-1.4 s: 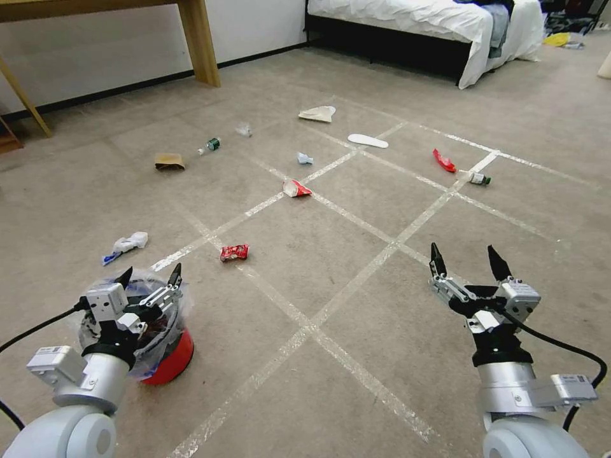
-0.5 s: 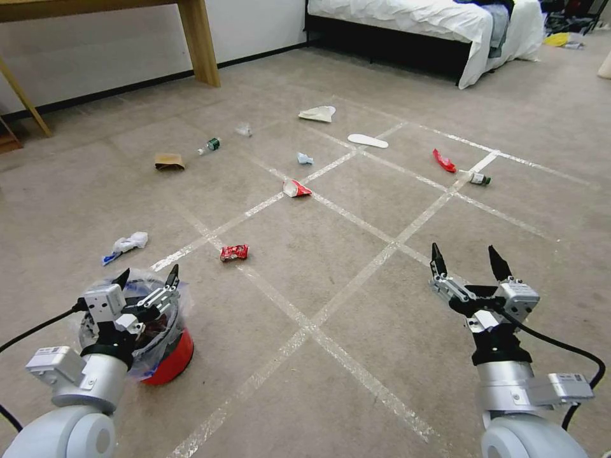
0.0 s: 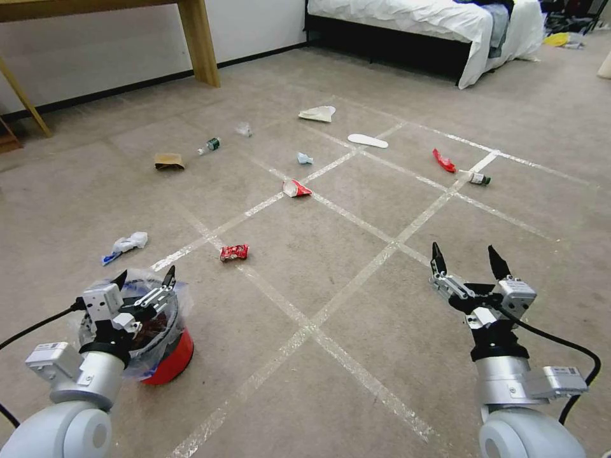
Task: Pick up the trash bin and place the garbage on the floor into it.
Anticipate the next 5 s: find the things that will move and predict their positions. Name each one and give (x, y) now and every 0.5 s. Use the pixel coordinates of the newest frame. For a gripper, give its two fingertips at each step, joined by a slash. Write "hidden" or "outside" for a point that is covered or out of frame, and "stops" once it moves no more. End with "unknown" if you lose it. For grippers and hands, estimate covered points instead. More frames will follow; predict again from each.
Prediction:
red trash bin with plastic liner: (135, 327) (135, 327) (135, 327) (135, 327) (135, 327) (135, 327) (135, 327) (135, 327) (132, 329) (126, 329) (121, 309)
robot's left gripper: (126, 276)/(174, 269) (98, 295)/(145, 285) (62, 320)/(107, 308) (64, 343)/(105, 331) (56, 345)/(96, 334) (59, 346)/(98, 334) (66, 340)/(103, 327) (80, 336)/(110, 326) (91, 336)/(100, 333) (91, 326)/(91, 326) (84, 312)/(85, 312)
robot's right gripper: (492, 249)/(437, 245) (486, 258)/(434, 254) (492, 257)/(439, 253) (503, 255)/(448, 251) (507, 254)/(451, 249) (499, 251)/(446, 247) (497, 251)/(445, 246) (499, 252)/(447, 247) (498, 251)/(446, 247) (497, 251)/(445, 246) (501, 248)/(450, 242)

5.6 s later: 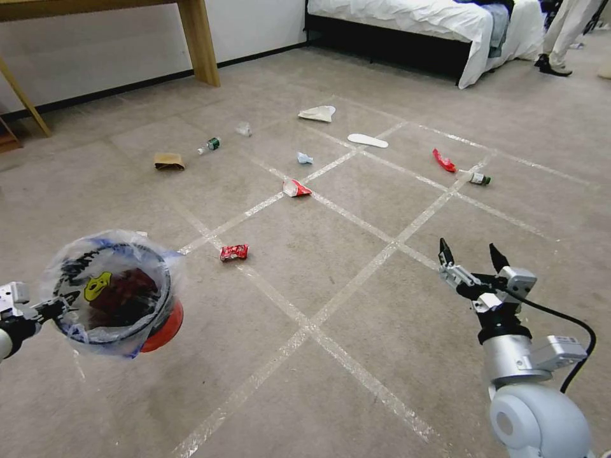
red trash bin with plastic liner: (116, 294) (117, 293) (121, 290) (134, 301) (137, 314) (133, 315) (131, 314) stops
crushed red soda can: (234, 253) (234, 253) (234, 253) (234, 253) (234, 253) (234, 253) (234, 254) (232, 257) (231, 265) (228, 281) (225, 299)
robot's left gripper: (78, 294)/(78, 294) (78, 297)/(79, 296) (76, 289)/(77, 289) (101, 293)/(101, 293) (96, 311)/(97, 311) (96, 312)/(96, 312) (91, 313)/(92, 313) stops
robot's right gripper: (492, 248)/(443, 241) (492, 249)/(443, 243) (494, 253)/(443, 247) (499, 254)/(449, 247) (507, 242)/(455, 236) (505, 249)/(452, 244) (498, 253)/(447, 248) (494, 255)/(443, 250) stops

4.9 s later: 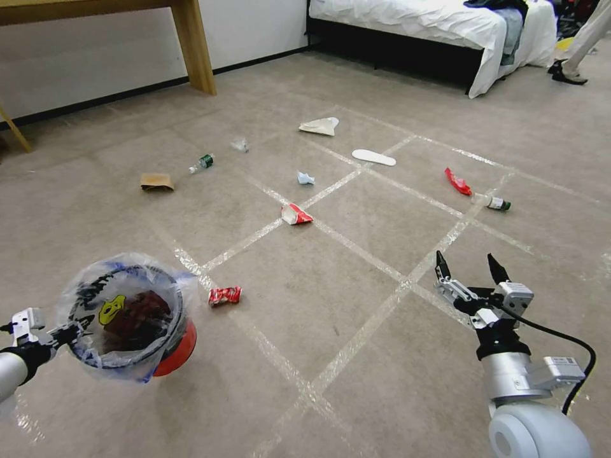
red trash bin with plastic liner: (129, 317) (126, 319) (124, 320) (121, 321) (118, 320) (115, 320) (114, 320) (114, 322) (112, 323) (109, 322) (105, 321)
crushed red soda can: (225, 296) (222, 310) (222, 310) (223, 310) (228, 308) (249, 302) (273, 298) (277, 297) (280, 298) (280, 307) (279, 328)
robot's left gripper: (91, 318)/(92, 317) (89, 317)/(89, 317) (85, 320)/(86, 320) (82, 318)/(82, 318) (78, 321)/(79, 321) (76, 321)/(77, 320) (75, 320)/(75, 320) (76, 322)/(76, 322) (72, 322)/(72, 322) (69, 323)/(70, 323) (64, 323)/(65, 323)

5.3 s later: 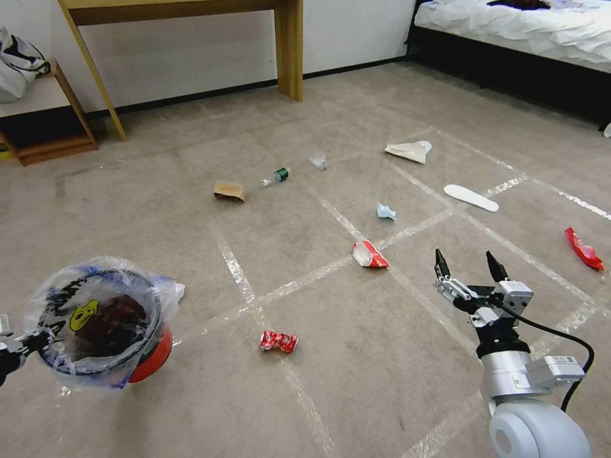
red trash bin with plastic liner: (103, 323) (99, 323) (96, 326) (101, 329) (95, 335) (84, 341) (76, 348) (72, 355) (66, 361) stops
robot's left gripper: (62, 323)/(63, 323) (58, 325)/(59, 324) (54, 328)/(55, 327) (62, 327)/(62, 326) (54, 336)/(54, 336) (36, 346)/(36, 345) (27, 355)/(27, 354) (22, 362)/(23, 362) (15, 370)/(15, 370) stops
robot's right gripper: (490, 255)/(440, 252) (488, 253)/(438, 250) (484, 251)/(434, 250) (450, 247)/(408, 248) (369, 273)/(338, 285) (314, 304)/(299, 336) (300, 325)/(291, 359) (285, 338)/(276, 372) (278, 338)/(269, 371) (283, 335)/(273, 367) (282, 341)/(276, 358)

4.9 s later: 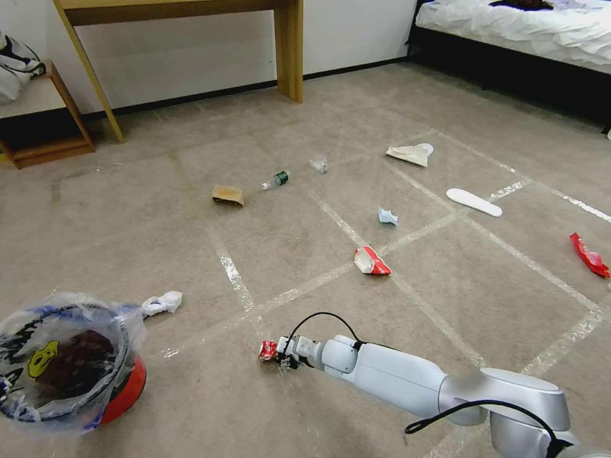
red trash bin with plastic liner: (68, 363) (69, 363) (77, 349) (111, 320) (142, 309) (153, 311) stops
crushed red soda can: (278, 352) (278, 347) (277, 304) (270, 244) (220, 223) (148, 240) (116, 274) (116, 290) (124, 294) (132, 297) (164, 334)
robot's left gripper: (19, 371)/(19, 371) (21, 371)/(21, 371) (22, 365)/(23, 365) (65, 319)/(66, 319) (108, 302)/(109, 302) (116, 301)/(117, 300) stops
robot's right gripper: (282, 339)/(275, 359) (281, 343)/(278, 351) (278, 313)/(274, 321) (284, 240)/(278, 247) (242, 214)/(233, 222) (167, 237)/(156, 248) (130, 273)/(119, 285) (137, 288)/(127, 301) (141, 291)/(132, 303) (150, 288)/(136, 306) (163, 275)/(130, 318)

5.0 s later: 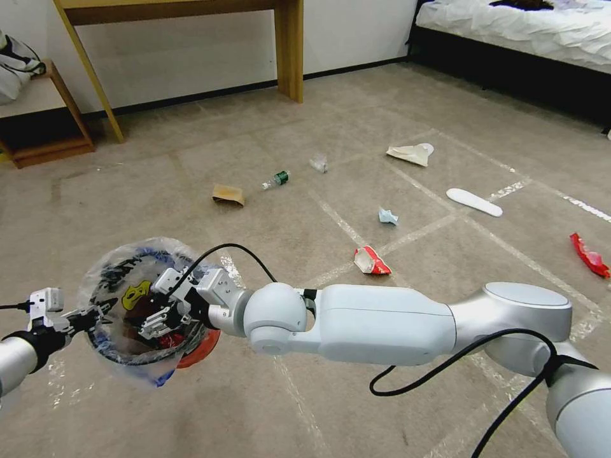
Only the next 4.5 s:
red trash bin with plastic liner: (151, 309) (148, 311) (146, 311) (138, 310) (138, 309) (139, 308) (142, 310) (142, 314) (140, 316) (137, 318)
crushed red soda can: (164, 334) (160, 330) (159, 330) (152, 330) (152, 330) (154, 329) (157, 331) (158, 334) (156, 336) (154, 338)
robot's left gripper: (114, 300)/(115, 300) (111, 301)/(111, 301) (107, 302)/(108, 302) (99, 304)/(100, 303) (98, 306)/(99, 306) (96, 306)/(96, 306) (103, 306)/(103, 306) (102, 312)/(102, 312) (99, 312)/(100, 312) (95, 315)/(96, 314)
robot's right gripper: (163, 275)/(130, 318) (152, 248)/(113, 292) (140, 179)/(85, 219) (279, 91)/(228, 112) (432, 99)/(384, 105) (522, 147)/(466, 146) (522, 203)/(471, 193) (471, 226)/(425, 217) (495, 216)/(446, 210) (490, 229)/(441, 224)

